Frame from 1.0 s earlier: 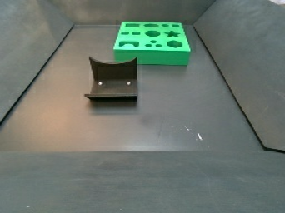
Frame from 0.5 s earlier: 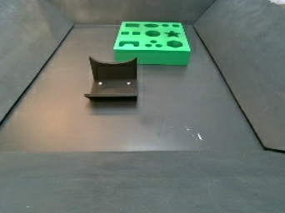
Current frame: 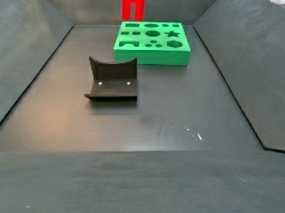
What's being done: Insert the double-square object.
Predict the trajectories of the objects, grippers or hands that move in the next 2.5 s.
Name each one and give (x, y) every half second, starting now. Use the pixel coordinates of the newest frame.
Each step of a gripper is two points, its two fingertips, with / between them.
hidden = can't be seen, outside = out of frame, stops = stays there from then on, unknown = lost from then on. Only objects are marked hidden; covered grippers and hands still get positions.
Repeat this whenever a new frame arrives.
red double-square peg: (133, 4) (126, 11) (129, 13) (131, 16) (130, 20) (129, 27)
robot gripper: outside (114, 6)/(138, 8) (118, 10)/(141, 11) (120, 13)/(143, 14) (119, 17)/(142, 18) (118, 24)/(140, 25)

